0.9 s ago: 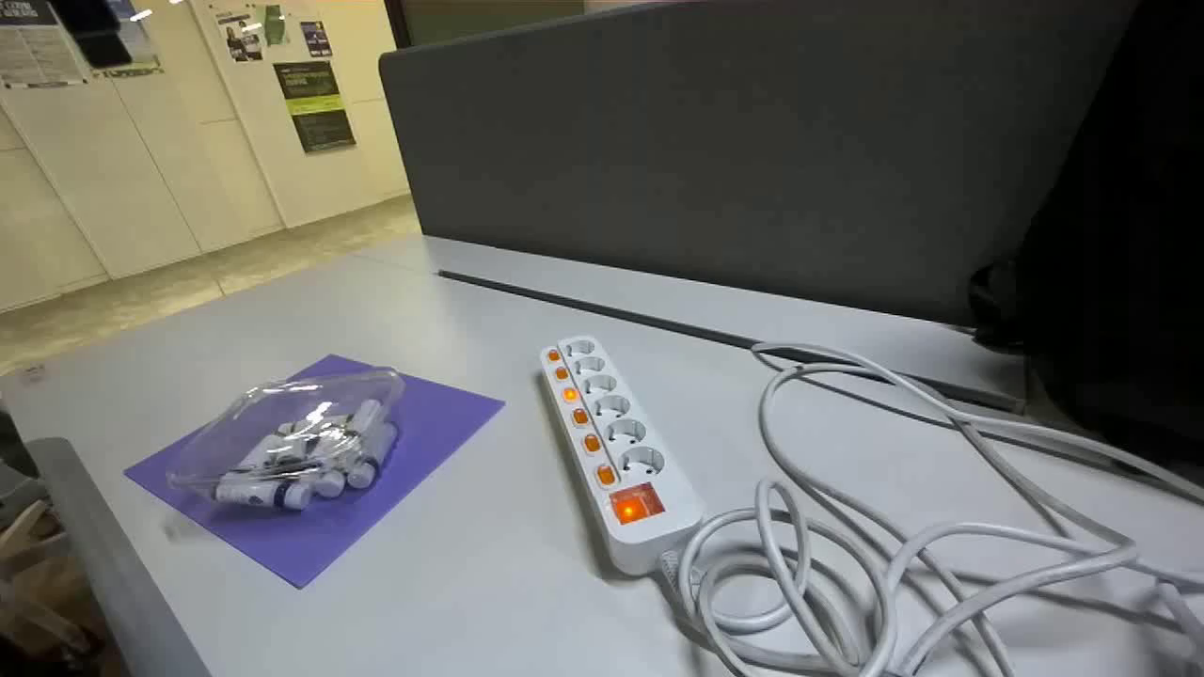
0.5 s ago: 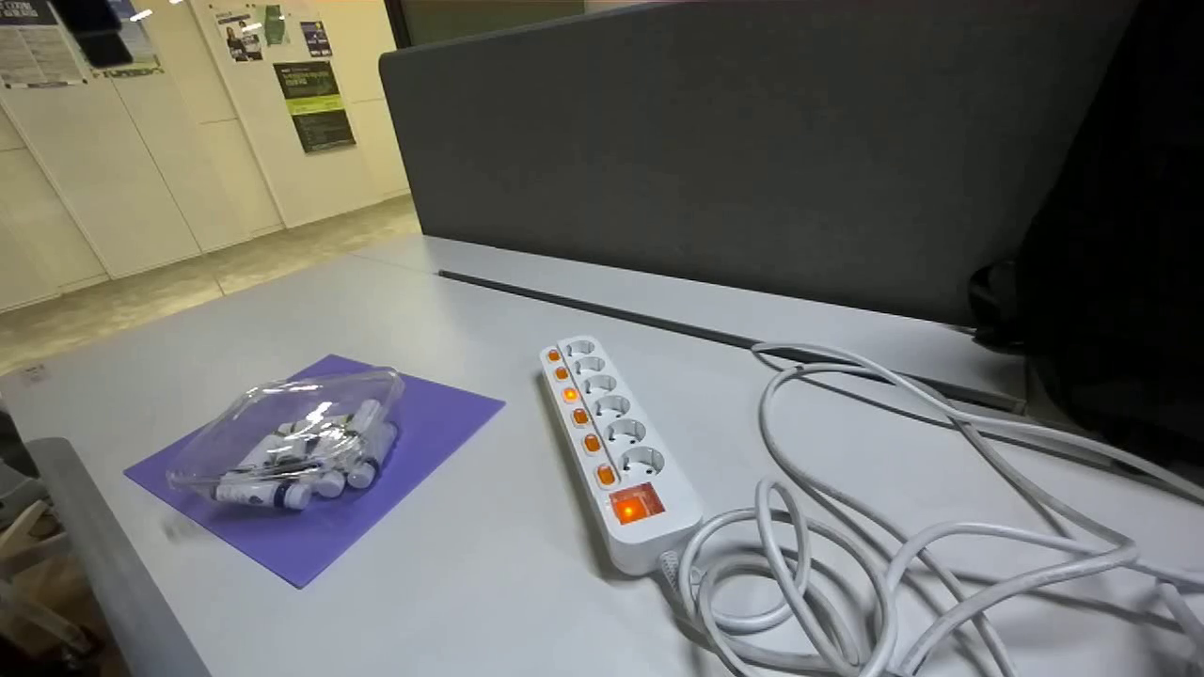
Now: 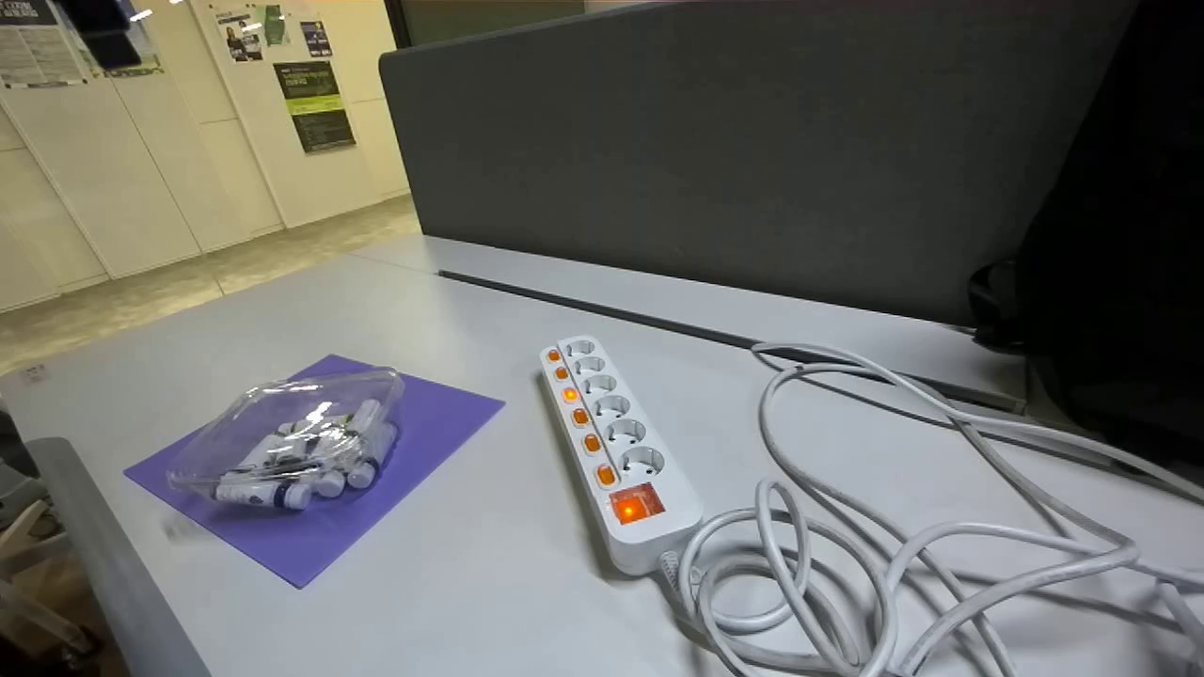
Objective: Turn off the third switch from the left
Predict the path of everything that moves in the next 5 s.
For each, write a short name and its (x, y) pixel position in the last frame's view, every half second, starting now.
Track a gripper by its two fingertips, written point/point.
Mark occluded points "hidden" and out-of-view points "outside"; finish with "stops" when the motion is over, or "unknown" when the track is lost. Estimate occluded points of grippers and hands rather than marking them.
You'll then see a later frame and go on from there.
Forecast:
black robot gripper: (122, 66)/(126, 62) (291, 120)/(290, 117) (446, 213)/(443, 209) (498, 257)/(494, 253) (517, 294)/(512, 290) (556, 358)/(551, 353) (574, 371)/(568, 365) (573, 373)/(569, 367) (578, 377)/(572, 372) (567, 382)/(563, 377) (565, 389)/(560, 383)

